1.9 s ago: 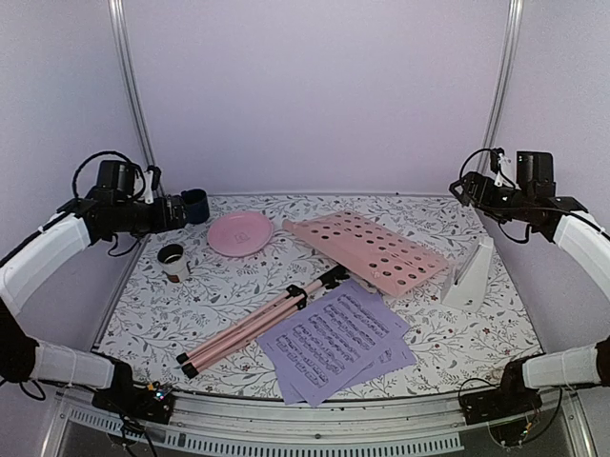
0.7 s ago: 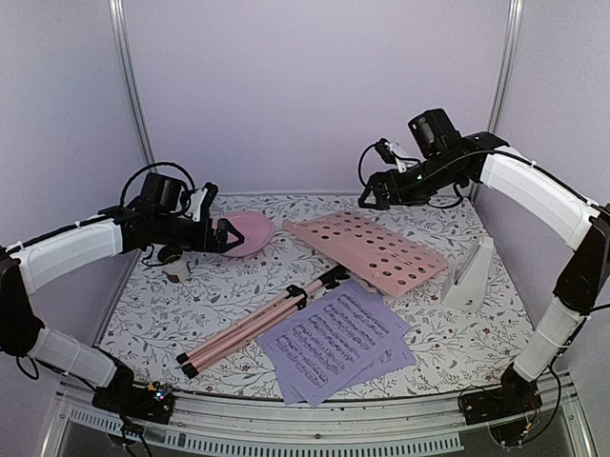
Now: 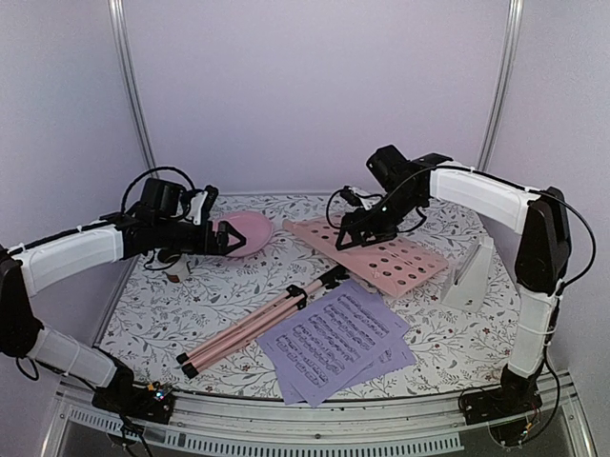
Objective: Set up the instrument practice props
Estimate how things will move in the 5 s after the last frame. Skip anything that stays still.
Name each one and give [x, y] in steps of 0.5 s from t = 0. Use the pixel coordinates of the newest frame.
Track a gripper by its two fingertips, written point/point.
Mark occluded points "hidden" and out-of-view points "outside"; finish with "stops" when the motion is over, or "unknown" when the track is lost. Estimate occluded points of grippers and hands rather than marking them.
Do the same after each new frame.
pink music stand: [330, 275] [330, 275] [330, 275] [330, 274] [346, 239] [320, 174] [308, 140] [304, 117] [300, 94] [296, 88] [296, 86]
robot's left gripper: [220, 243]/[246, 242] [223, 247]/[247, 245] [225, 244]/[248, 243] [222, 245]/[245, 243] [218, 237]/[240, 235] [212, 229]/[235, 228] [205, 219]/[228, 218] [229, 214]/[251, 221] [261, 217]/[270, 225] [282, 208]/[287, 212] [288, 199]/[294, 202]
robot's right gripper: [337, 248]/[361, 245] [326, 261]/[340, 258] [331, 263]/[337, 262] [338, 257]/[338, 257] [346, 220]/[346, 220] [315, 169]/[315, 169] [307, 113]/[307, 113] [302, 119]/[302, 119] [304, 126]/[304, 126] [297, 128]/[297, 128] [294, 127]/[294, 127]

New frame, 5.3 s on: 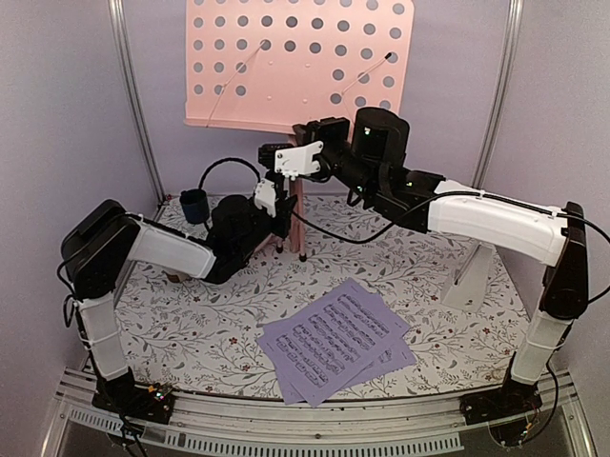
robot's left gripper: [287, 193]/[296, 198] [291, 185]/[310, 194] [283, 196]/[302, 209] [268, 175]/[286, 184] [283, 172]/[293, 178] [290, 175]/[294, 176] stops
robot's right gripper: [295, 126]/[295, 126] [296, 125]/[296, 125] [299, 122]/[299, 122] [300, 121]/[300, 121] [302, 120]/[302, 120] [304, 116]/[307, 103] [295, 118]/[310, 76] [297, 122]/[343, 69] [308, 217]/[333, 194] [306, 193]/[324, 186] [301, 204]/[313, 199]

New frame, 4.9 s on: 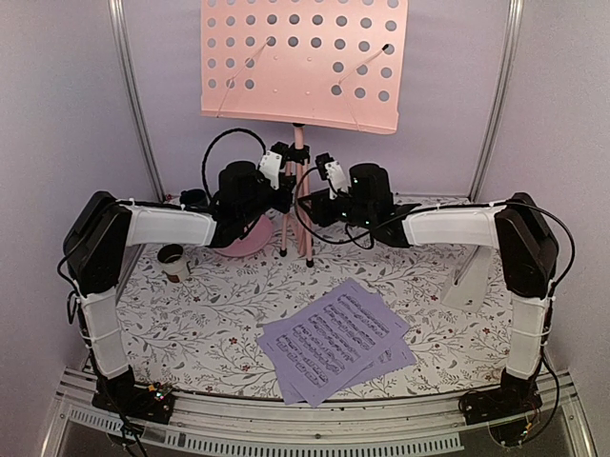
pink music stand: [301, 83] [297, 83] [311, 84] [314, 86] [308, 88] [316, 85] [328, 81] [334, 81] [332, 81] stops
robot's left gripper: [291, 176]/[295, 178] [290, 176]/[294, 178] [296, 178]/[299, 180] [302, 184]/[305, 187] [298, 191]/[301, 193] [308, 181]/[311, 183] [321, 179]/[325, 181] [320, 177]/[323, 179] [318, 177]/[321, 179] [312, 175]/[316, 177] [312, 175]/[316, 177]
robot's right gripper: [300, 201]/[313, 196] [303, 205]/[309, 204] [313, 209]/[316, 207] [326, 217]/[329, 215] [331, 222]/[334, 220] [344, 210]/[346, 208] [355, 207]/[358, 205] [353, 204]/[356, 202] [372, 202]/[391, 191] [363, 219]/[381, 207] [344, 232]/[358, 217]

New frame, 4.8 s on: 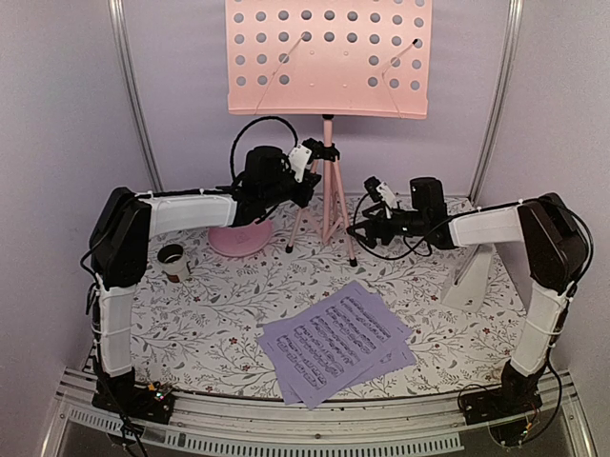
robot's left gripper: [312, 175]/[316, 177] [313, 175]/[316, 177] [313, 175]/[316, 177] [289, 199]/[304, 211] [296, 208]/[307, 219] [301, 218]/[304, 220] [296, 227]/[299, 230] [288, 239]/[291, 242] [282, 247]/[284, 250] [280, 254]/[283, 256] [283, 248]/[285, 250]
robot's right gripper: [349, 230]/[364, 214] [342, 229]/[352, 219] [340, 227]/[342, 225] [340, 228]/[342, 226] [341, 228]/[343, 226] [342, 229]/[344, 227] [350, 237]/[352, 235] [358, 250]/[360, 248] [365, 258]/[367, 255] [369, 265]/[371, 262] [367, 259]/[369, 257]

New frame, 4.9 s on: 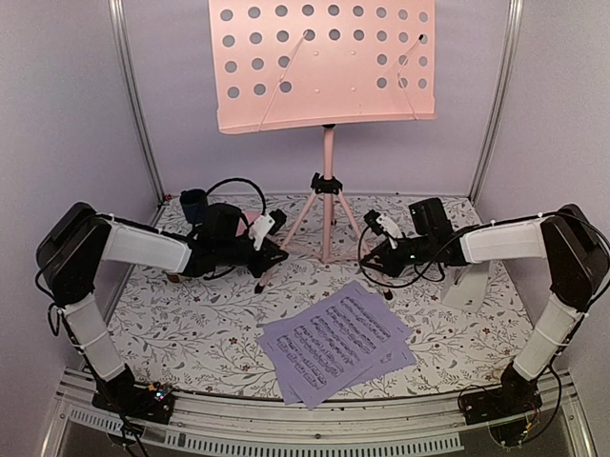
pink music stand: [325, 89] [336, 78] [342, 73] stops
robot's left gripper: [281, 251]/[283, 254] [293, 231]/[296, 233] [302, 217]/[304, 219] [298, 217]/[301, 219] [297, 219]/[300, 222] [296, 221]/[299, 223] [284, 225]/[295, 233] [266, 225]/[284, 238] [316, 281]/[328, 296] [293, 292]/[304, 302] [296, 294]/[310, 306]
robot's right gripper: [367, 263]/[370, 260] [372, 242]/[375, 240] [376, 230]/[379, 228] [372, 232]/[375, 231] [369, 240]/[372, 238] [367, 243]/[370, 241] [365, 261]/[379, 254] [363, 243]/[388, 234] [369, 280]/[389, 276] [370, 285]/[384, 283] [374, 316]/[380, 315]

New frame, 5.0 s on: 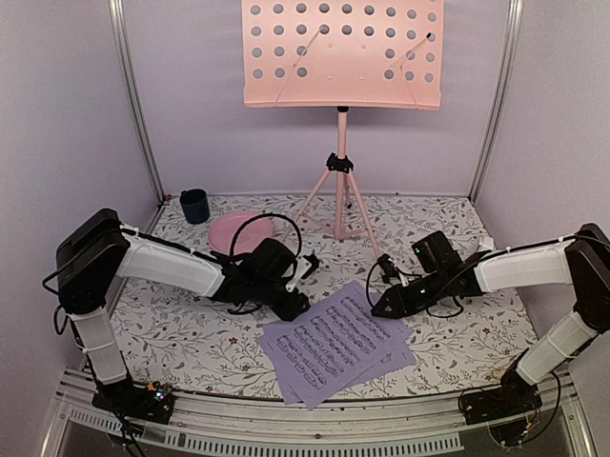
purple sheet music page: [334, 342] [327, 341] [323, 339] [321, 337] [320, 337] [319, 337] [319, 337] [319, 336] [318, 334] [315, 308] [315, 251]
robot's left gripper: [294, 296]/[307, 308] [294, 296]/[305, 303] [286, 299]/[295, 302] [291, 303]/[298, 304] [297, 299]/[301, 299] [289, 303]/[294, 303] [287, 308]/[292, 307] [296, 306]/[300, 305] [305, 301]/[305, 301] [302, 276]/[302, 276] [288, 232]/[288, 232]
robot's right gripper: [373, 312]/[379, 311] [368, 316]/[370, 315] [362, 309]/[364, 309] [359, 305]/[359, 305] [358, 304]/[358, 304] [358, 304]/[358, 304] [358, 304]/[358, 304] [358, 304]/[358, 304] [358, 304]/[359, 303] [358, 273]/[375, 266] [383, 254]/[402, 244]

